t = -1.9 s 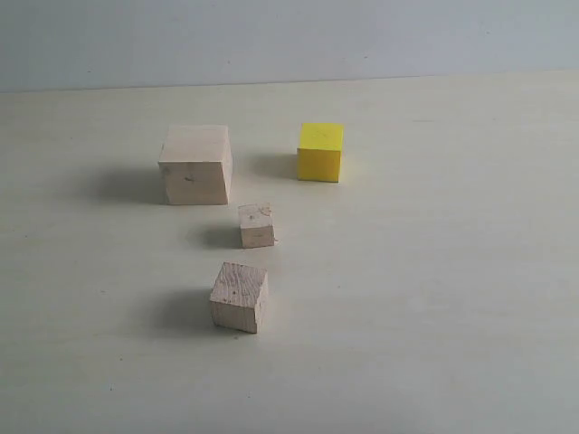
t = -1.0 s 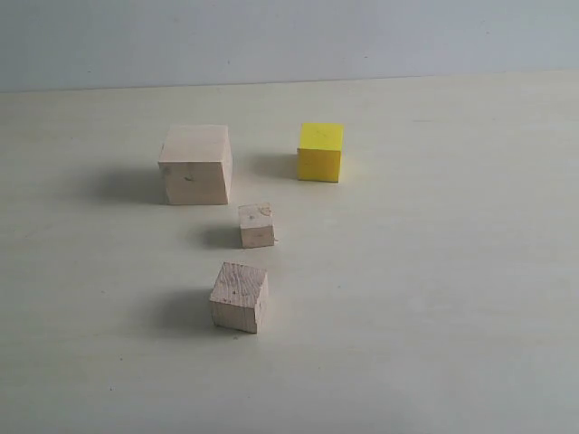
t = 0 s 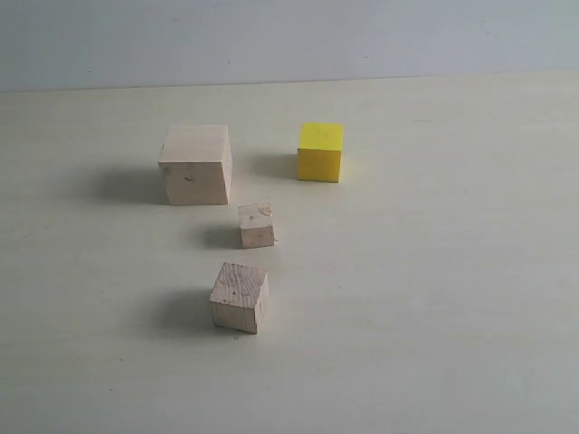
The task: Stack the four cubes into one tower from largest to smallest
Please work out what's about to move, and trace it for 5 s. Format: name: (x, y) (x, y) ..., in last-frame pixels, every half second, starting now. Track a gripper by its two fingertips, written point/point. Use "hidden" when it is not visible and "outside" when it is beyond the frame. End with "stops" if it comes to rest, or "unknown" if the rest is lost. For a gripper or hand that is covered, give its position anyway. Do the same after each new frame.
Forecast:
large wooden cube: (196, 165) (196, 165) (196, 165) (196, 165) (196, 165) (196, 165) (196, 165) (200, 169) (206, 178) stops
robot's left gripper: outside outside (92, 146)/(93, 146) (106, 130)/(107, 130) (142, 146)/(143, 146) (126, 68)/(164, 72) (140, 87)/(176, 83) (157, 140)/(194, 128) (176, 148)/(213, 137) (130, 87)/(170, 74) (77, 28)/(126, 17)
robot's right gripper: outside outside (496, 160)/(496, 160) (472, 160)/(472, 160) (473, 151)/(473, 151) (471, 179)/(471, 179) (464, 210)/(465, 210) (457, 213)/(457, 213) (457, 213)/(457, 213) (404, 129)/(469, 143) (308, 72)/(376, 86)

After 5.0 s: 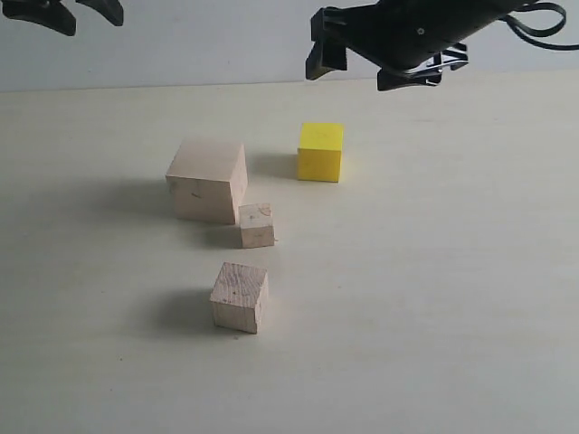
yellow cube: (320, 152) (320, 152) (318, 152) (321, 148) (298, 139) (234, 129) (203, 122) (206, 128) (204, 135) (202, 147) (202, 147)
robot's left gripper: (77, 28)/(126, 17) (53, 71)/(106, 63) (31, 127)/(80, 126) (38, 134)/(71, 134) (38, 134)/(71, 134) (41, 130)/(73, 129) (45, 129)/(77, 128) (47, 128)/(79, 127) (48, 129)/(79, 127) (50, 132)/(82, 131) (114, 137)/(140, 131)
robot's right gripper: (308, 72)/(376, 86) (288, 98)/(347, 112) (287, 120)/(344, 132) (301, 139)/(345, 147) (301, 109)/(351, 115) (175, 112)/(233, 126) (177, 105)/(231, 128) (183, 109)/(236, 131) (179, 107)/(237, 132) (175, 121)/(234, 148) (173, 97)/(237, 122)

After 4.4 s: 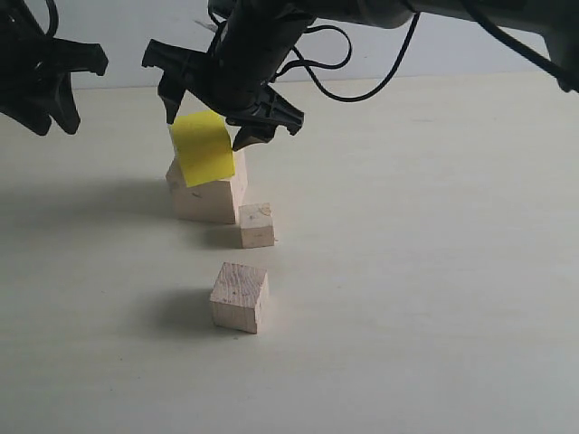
yellow cube: (202, 147) (202, 147) (202, 147) (202, 147) (202, 147) (202, 147) (201, 147) (198, 145) (195, 140) stops
robot's left gripper: (49, 129)/(80, 127) (112, 142)/(138, 136) (131, 164)/(156, 158) (150, 147)/(161, 144) (167, 144)/(167, 144) (168, 150)/(169, 149) (168, 150)/(169, 150) (161, 147)/(161, 147) (136, 139)/(136, 139) (144, 133)/(144, 133) (172, 141)/(172, 141)
robot's right gripper: (175, 119)/(234, 147) (170, 106)/(233, 132) (236, 83)/(287, 87) (291, 78)/(291, 78) (293, 79)/(293, 79) (262, 144)/(263, 143) (230, 166)/(230, 166) (193, 153)/(193, 153) (169, 169)/(169, 169) (166, 155)/(166, 155) (200, 82)/(201, 82)

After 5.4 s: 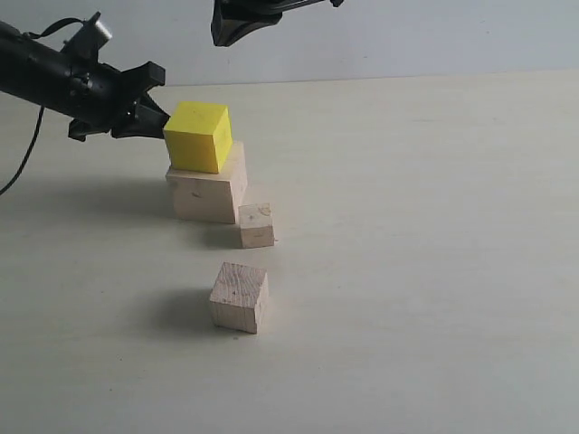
medium wooden cube: (240, 297) (240, 297) (240, 297) (240, 297) (240, 297) (240, 297) (240, 297) (255, 288) (223, 89) (210, 78) (194, 71)
robot's left gripper: (178, 132)/(178, 132) (168, 129)/(169, 129) (113, 129)/(113, 129) (89, 144)/(89, 143) (33, 90)/(34, 90) (39, 132)/(40, 132) (38, 129)/(39, 129) (37, 128)/(38, 128) (41, 123)/(42, 123) (48, 131)/(48, 131) (47, 129)/(48, 129)
robot's right gripper: (217, 42)/(217, 42) (242, 67)/(242, 67) (276, 196)/(276, 195) (258, 257)/(269, 238) (236, 294)/(255, 247) (223, 308)/(234, 256) (230, 311)/(241, 260) (252, 309)/(267, 270) (218, 108)/(239, 71) (196, 87)/(222, 57) (184, 61)/(239, 56)

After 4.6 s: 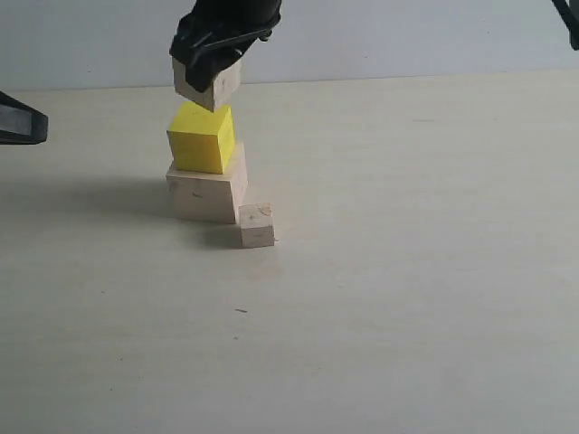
medium wooden cube: (207, 76) (191, 69) (183, 64) (199, 68) (193, 91) (194, 97) (197, 96) (198, 98) (198, 101) (197, 102) (193, 101)
robot's left gripper: (48, 132)/(49, 131) (47, 128)/(48, 128) (51, 120)/(51, 120) (66, 116)/(67, 116) (71, 120)/(72, 120) (71, 120)/(72, 120) (71, 120)/(72, 120) (71, 120)/(71, 119) (66, 116)/(67, 116) stops
robot's right gripper: (193, 88)/(226, 63) (181, 72)/(235, 68) (151, 58)/(207, 61) (168, 63)/(221, 70) (168, 87)/(219, 96) (171, 94)/(222, 104) (174, 93)/(224, 102) (166, 90)/(230, 102) (162, 90)/(228, 103) (150, 95)/(217, 109) (149, 98)/(216, 111)

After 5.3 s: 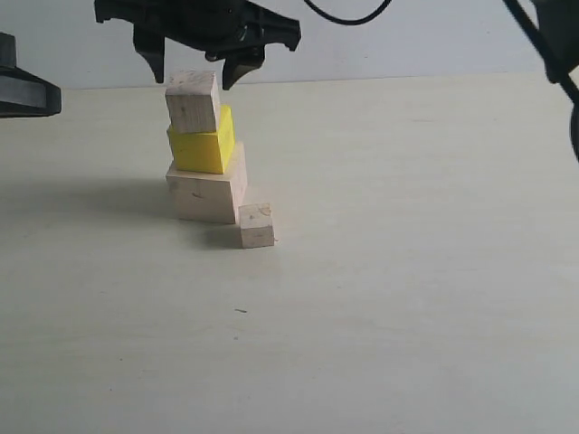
robot's left gripper: (61, 103)/(62, 102) (118, 89)/(118, 89) (158, 108)/(159, 107) (172, 99)/(172, 99) (178, 93)/(179, 92) (180, 91)/(180, 91) (163, 94)/(163, 94) (148, 119)/(148, 118) stops
robot's right gripper: (161, 80)/(224, 89) outside outside outside outside outside (288, 53)/(288, 53) (267, 98)/(267, 98) (232, 132)/(232, 132) (223, 117)/(223, 117) (219, 117)/(219, 117)

